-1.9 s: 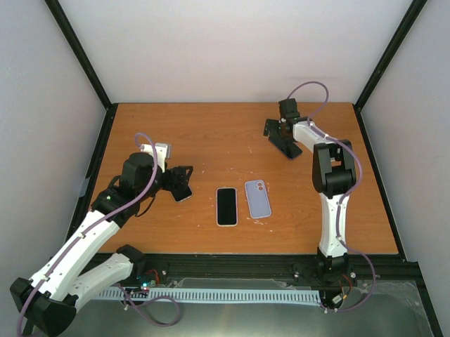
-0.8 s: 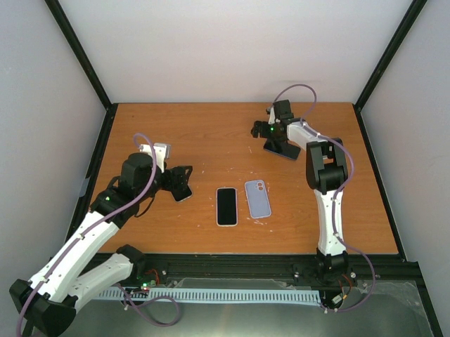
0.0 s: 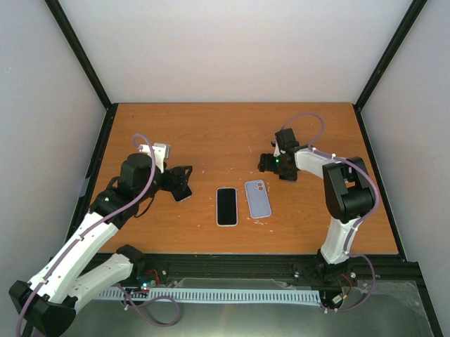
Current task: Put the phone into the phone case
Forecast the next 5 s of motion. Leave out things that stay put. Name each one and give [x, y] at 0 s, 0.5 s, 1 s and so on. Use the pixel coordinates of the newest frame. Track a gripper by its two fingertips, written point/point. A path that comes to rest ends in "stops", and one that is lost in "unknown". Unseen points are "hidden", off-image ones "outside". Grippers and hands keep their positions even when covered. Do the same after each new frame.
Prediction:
black phone: [288, 166] [289, 165] [289, 165] [288, 165] [286, 168] [277, 180] [264, 193] [261, 197] stops
robot's right gripper: [258, 167]/[276, 170] [272, 163]/[296, 164] [276, 165]/[299, 165] [277, 163]/[297, 164] [278, 162]/[295, 163] [267, 176]/[285, 176] [255, 189]/[273, 187] [249, 195]/[267, 193] [249, 197]/[266, 195] [248, 196]/[266, 194] [246, 194]/[267, 191]

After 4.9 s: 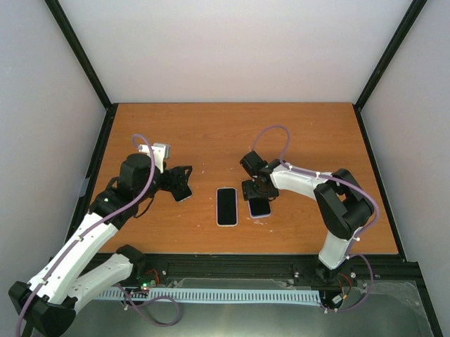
black phone: [257, 197] [258, 198] [258, 198] [254, 198] [246, 198] [241, 197] stops
lavender phone case: [258, 199] [258, 199] [258, 199] [254, 199] [246, 199] [242, 197] stops
robot's left gripper: [165, 164]/[191, 168] [170, 168]/[194, 170] [204, 179]/[217, 178] [216, 187]/[225, 185] [224, 190]/[232, 187] [227, 190]/[234, 188] stops
robot's right gripper: [247, 195]/[267, 192] [255, 191]/[273, 191] [255, 197]/[268, 197] [256, 196]/[265, 197] [247, 198]/[255, 200] [243, 190]/[249, 194] [239, 190]/[243, 194] [240, 192]/[242, 194] [239, 193]/[243, 197] [241, 196]/[243, 198] [242, 197]/[246, 199]

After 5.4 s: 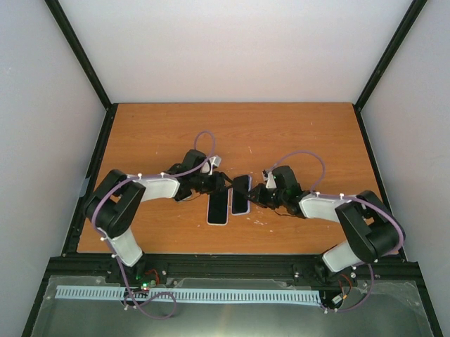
black phone: [241, 194] [242, 179] [240, 174] [237, 177] [235, 186] [234, 188] [233, 190] [232, 191] [232, 190] [233, 189] [231, 199]
lavender phone case: [241, 195] [242, 180] [240, 174] [237, 178] [235, 186] [234, 188] [233, 190] [232, 191] [232, 190] [233, 190] [231, 200]
robot's left gripper: [226, 187]/[235, 185] [221, 177]/[228, 175] [226, 179]/[228, 179] [229, 180]/[229, 181] [226, 190]/[226, 191] [225, 192]/[225, 193] [224, 193]/[224, 194] [224, 195]/[224, 196] [224, 193]/[224, 194] [225, 191]/[225, 192] [221, 179]/[223, 185]
robot's right gripper: [245, 195]/[246, 196] [247, 183]/[248, 184] [248, 177]/[248, 177] [244, 179]/[245, 179] [244, 174]/[246, 173] [244, 172]/[245, 172] [245, 174]/[246, 174] [245, 170]/[246, 170] [245, 169]/[246, 168] [243, 174]/[243, 174] [239, 185]/[240, 185]

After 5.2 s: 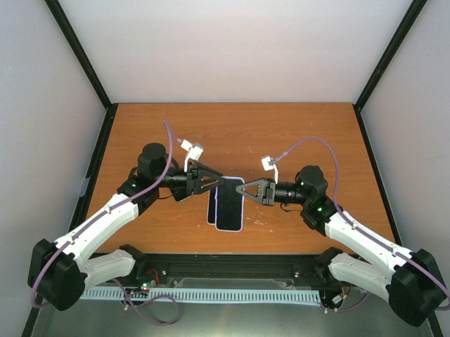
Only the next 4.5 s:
black phone: [230, 204] [229, 204] [228, 201] [229, 200] [237, 202] [244, 204] [245, 203] stops
lavender phone case: [230, 204] [229, 204] [228, 201] [229, 201] [237, 202] [245, 204] stops
robot's left gripper: [222, 176]/[223, 181] [222, 172]/[223, 175] [221, 172]/[223, 175] [217, 172]/[223, 177] [203, 168]/[218, 175] [193, 173]/[212, 177] [189, 172]/[209, 175] [184, 173]/[205, 173] [171, 159]/[193, 157] [162, 153]/[183, 153]
robot's right gripper: [237, 188]/[237, 188] [235, 186]/[235, 186] [235, 185]/[236, 185] [235, 185]/[236, 185] [241, 186]/[242, 187] [248, 190]/[250, 190] [250, 190]/[253, 191] [253, 182]/[267, 187] [272, 160]/[294, 164] [284, 162]/[307, 165]

